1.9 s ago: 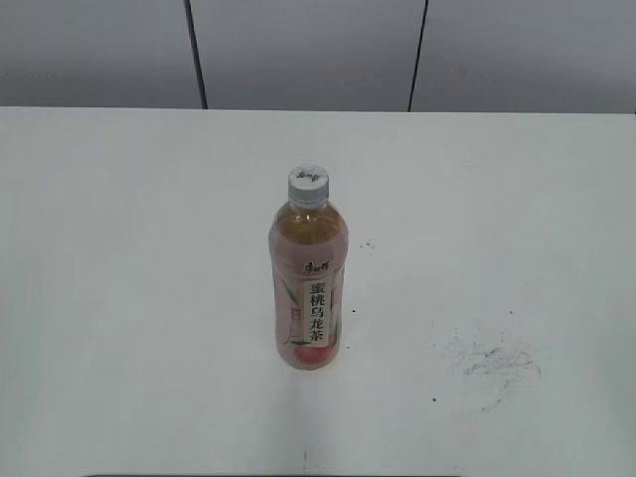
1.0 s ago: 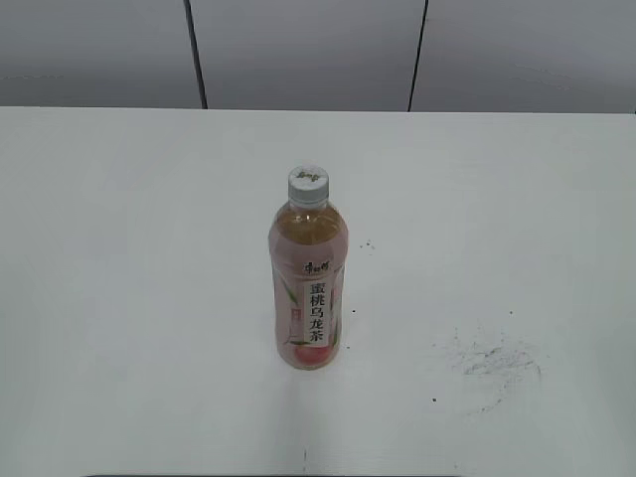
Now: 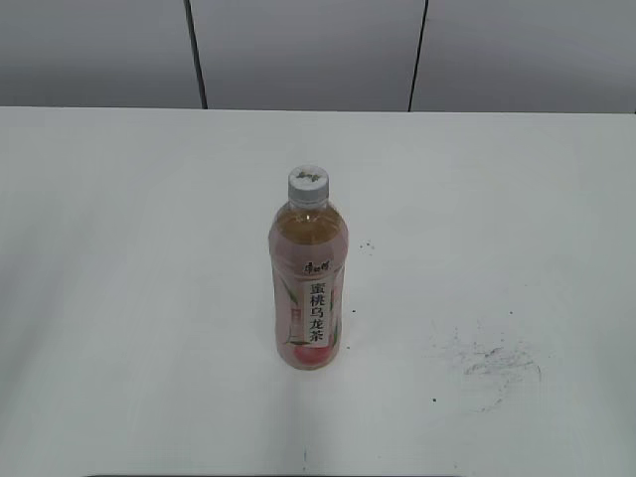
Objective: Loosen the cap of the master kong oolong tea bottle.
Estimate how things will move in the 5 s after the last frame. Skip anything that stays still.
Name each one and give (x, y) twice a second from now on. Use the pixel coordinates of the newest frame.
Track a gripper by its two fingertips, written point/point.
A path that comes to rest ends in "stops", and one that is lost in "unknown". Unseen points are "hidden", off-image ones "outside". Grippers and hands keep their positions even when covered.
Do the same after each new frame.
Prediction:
robot's left gripper: outside outside (48, 70)/(107, 88) (116, 160)/(166, 187) (171, 207)/(210, 248) (246, 238)/(278, 277) (304, 229)/(332, 269) (335, 209)/(365, 248) (341, 216)/(365, 250) (341, 217)/(363, 248) (332, 205)/(357, 232)

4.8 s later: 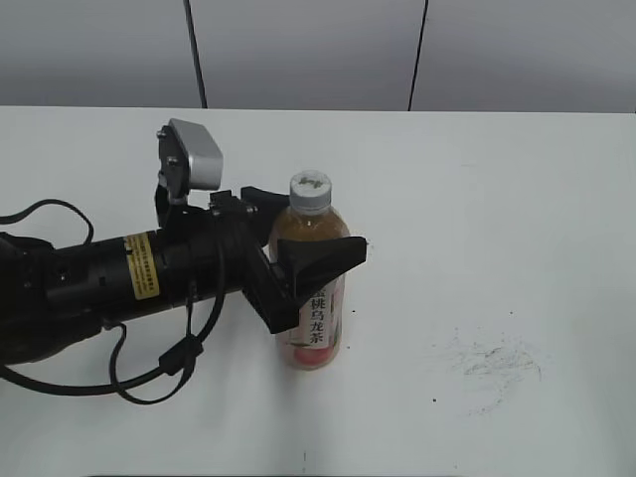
robot's left gripper: (338, 213)/(361, 242) (330, 203)/(355, 228) (334, 206)/(358, 234) (341, 212)/(363, 245) stops
robot's right gripper: outside outside (529, 41)/(556, 36) outside (323, 101)/(355, 85) (270, 148)/(323, 132) (263, 182)/(315, 166) (290, 199)/(338, 180) (282, 205)/(332, 187) (292, 211)/(330, 195) (301, 209)/(329, 194)

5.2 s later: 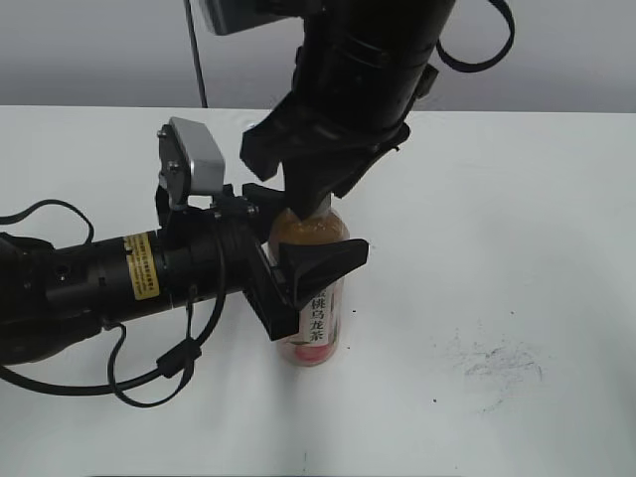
robot's right gripper: (302, 210)/(327, 193) (313, 212)/(325, 186) (313, 212)/(326, 185) (304, 212)/(333, 187) (296, 213)/(326, 191) (305, 211)/(324, 190) (316, 214)/(315, 186) (327, 212)/(304, 187) (332, 206)/(297, 194) (341, 229)/(296, 169) (292, 227)/(327, 179)

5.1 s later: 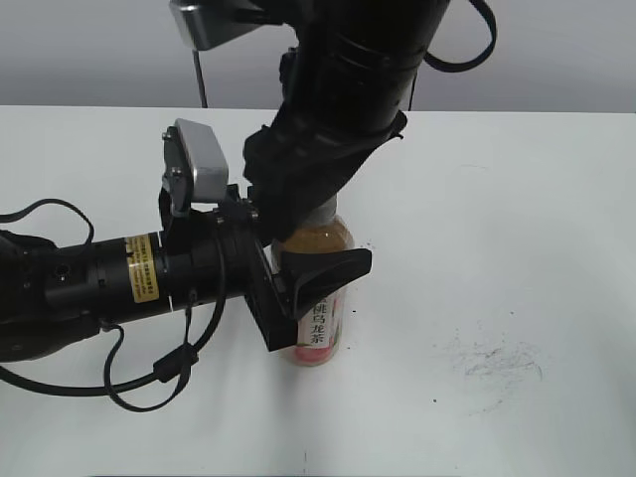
robot's right gripper: (284, 226)/(325, 184) (291, 211)/(333, 191) (300, 211)/(325, 194) (303, 212)/(318, 189) (320, 215)/(305, 187) (337, 204)/(302, 191) (342, 207)/(307, 182) (335, 213)/(324, 152) (262, 206)/(312, 167) (282, 214)/(334, 190) (294, 224)/(335, 203)

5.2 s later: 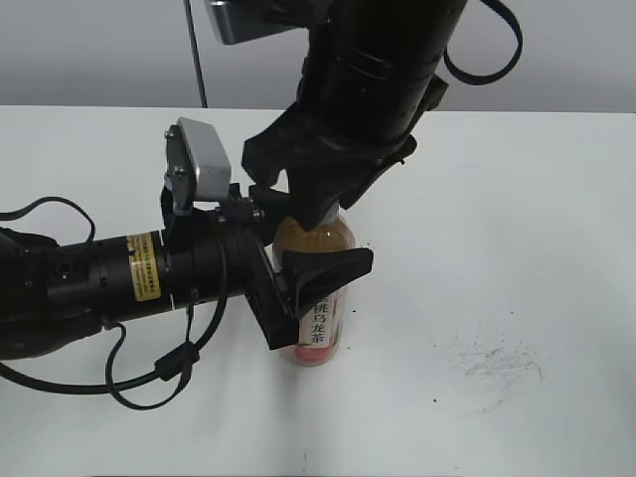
robot's right gripper: (309, 218)/(336, 202) (323, 222)/(326, 194) (339, 217)/(310, 194) (339, 206)/(301, 199) (352, 217)/(304, 183) (310, 232)/(326, 183) (301, 218)/(337, 195) (315, 213)/(336, 193) (331, 218)/(321, 188) (345, 208)/(309, 192) (345, 200)/(308, 196)

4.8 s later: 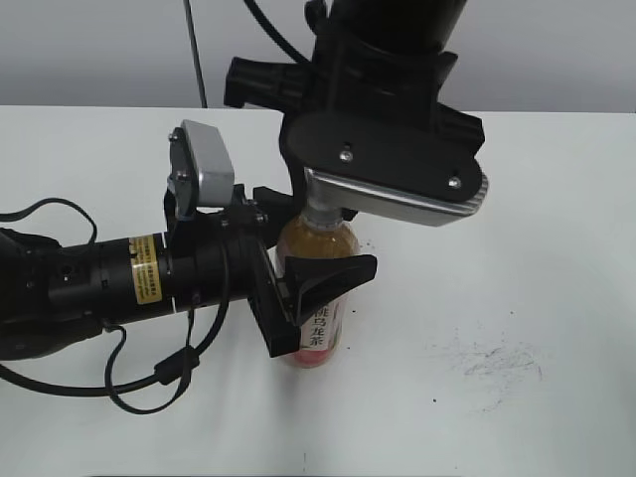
robot's right gripper: (345, 202)/(308, 195) (339, 208)/(301, 197) (333, 233)/(289, 176) (294, 210)/(328, 176) (305, 207)/(340, 194) (310, 210)/(334, 192) (329, 215)/(316, 186) (339, 205)/(303, 194) (338, 192)/(301, 185) (339, 192)/(301, 184) (332, 200)/(295, 183)

